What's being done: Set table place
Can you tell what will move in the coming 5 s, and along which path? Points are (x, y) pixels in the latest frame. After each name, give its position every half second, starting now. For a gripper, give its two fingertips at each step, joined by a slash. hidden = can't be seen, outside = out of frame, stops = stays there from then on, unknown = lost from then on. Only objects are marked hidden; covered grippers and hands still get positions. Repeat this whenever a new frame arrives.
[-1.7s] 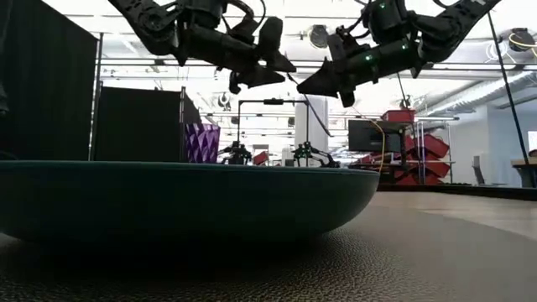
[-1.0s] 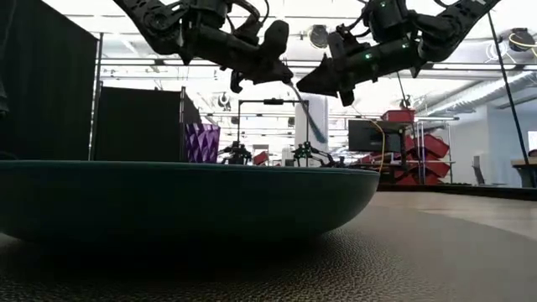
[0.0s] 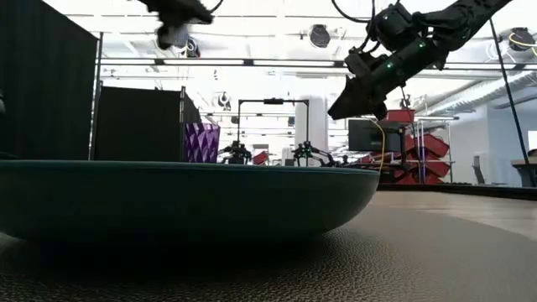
light blue plastic fork: (179, 34) (84, 70) (55, 129) (52, 154) hidden hidden hidden hidden hidden hidden hidden
left gripper: (168, 45)/(163, 47) (119, 82)/(112, 83) (100, 132)/(93, 134) (98, 158)/(91, 160) (95, 168)/(87, 170) (90, 175)/(82, 177) (86, 183)/(77, 185) (80, 188)/(72, 189) (82, 188)/(65, 190) (80, 178)/(60, 178) (77, 165)/(56, 164)
right gripper: (327, 112)/(333, 119) (325, 102)/(331, 113) (328, 93)/(333, 104) stops

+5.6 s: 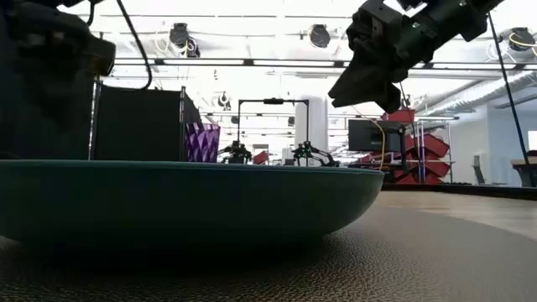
left gripper: (74, 150)/(51, 148) (107, 132)/(91, 128) (136, 144)/(120, 144) (134, 170)/(112, 171) (140, 175)/(114, 176) (146, 180)/(117, 181) (146, 184)/(120, 184) (144, 187)/(123, 187) (136, 184)/(119, 183) (109, 178)/(91, 173) (107, 188)/(92, 184)
right gripper: (328, 95)/(333, 106) (326, 117)/(331, 127) (321, 104)/(324, 116) (328, 116)/(331, 126) (331, 116)/(333, 126) (333, 116)/(335, 126) (341, 125)/(344, 133) (350, 136)/(354, 142) (356, 143)/(360, 148) (356, 142)/(360, 147) (352, 139)/(357, 144)

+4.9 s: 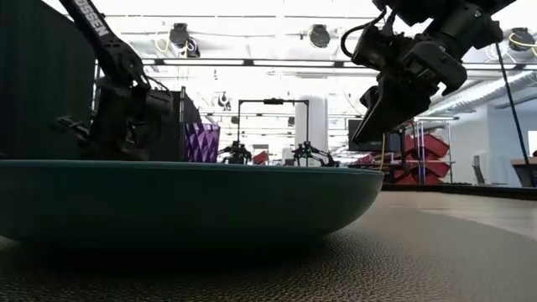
left gripper: (107, 187)/(91, 183) (107, 193)/(95, 191) (121, 193)/(109, 191) (154, 155)/(138, 154) (134, 153)/(116, 148) (123, 190)/(107, 185) (142, 190)/(125, 187) (161, 190)/(143, 189) (165, 167)/(145, 165) (158, 168)/(139, 166) (151, 195)/(134, 194)
right gripper: (352, 139)/(357, 144) (352, 139)/(357, 144) (352, 139)/(357, 144) (352, 139)/(357, 144) (352, 139)/(357, 144) (357, 141)/(362, 146) (356, 141)/(361, 146) (356, 140)/(361, 145) (341, 125)/(345, 130) (327, 110)/(329, 117) (319, 102)/(321, 112)

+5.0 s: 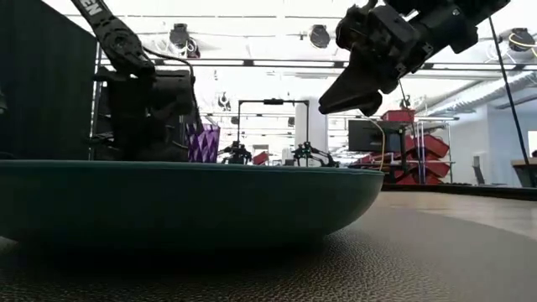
left gripper: (151, 195)/(134, 194) (229, 139)/(221, 143) (236, 123)/(232, 129) (199, 132)/(194, 137) (162, 140)/(156, 145) stops
right gripper: (319, 102)/(321, 112) (315, 107)/(318, 117) (292, 127)/(297, 135) (257, 158)/(263, 162) (222, 189)/(230, 189) (215, 192)/(224, 192) (215, 194)/(222, 193) (219, 195)/(225, 194) (226, 196)/(230, 195) (248, 195)/(253, 195) (281, 194)/(286, 194)

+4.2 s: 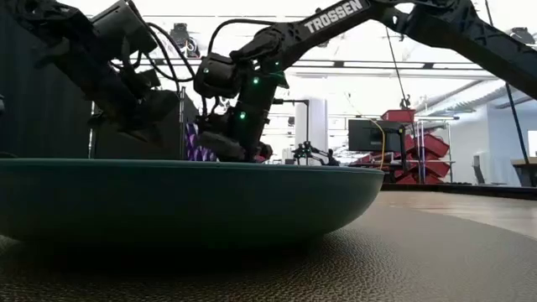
left gripper: (164, 141)/(158, 146) (164, 141)/(158, 146) (164, 142)/(158, 147) (164, 142)/(158, 147) (164, 142)/(158, 147) (166, 138)/(161, 143) (169, 131)/(164, 136) stops
right gripper: (228, 196)/(232, 195) (261, 195)/(266, 194) (295, 193)/(300, 193) (330, 188)/(335, 187) (352, 161)/(359, 161) (317, 134)/(323, 140) (309, 138)/(316, 147) (303, 156)/(310, 164) (306, 175)/(312, 179) (314, 188)/(320, 189) (318, 193)/(324, 194)

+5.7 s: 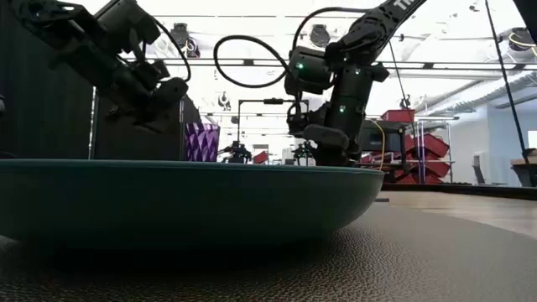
purple plastic knife: (354, 200) (354, 200) (354, 200) (355, 195) (356, 199) (356, 200) (356, 200) (356, 200) (356, 200) (357, 200) (372, 200)
right gripper: (321, 200)/(326, 199) (321, 200)/(326, 199) (322, 199)/(326, 199) (325, 190)/(328, 190) (320, 189)/(326, 189) (314, 187)/(322, 188) (314, 190)/(323, 190) (317, 193)/(326, 193) (320, 198)/(327, 198) (324, 200)/(328, 200) (335, 199)/(339, 199)

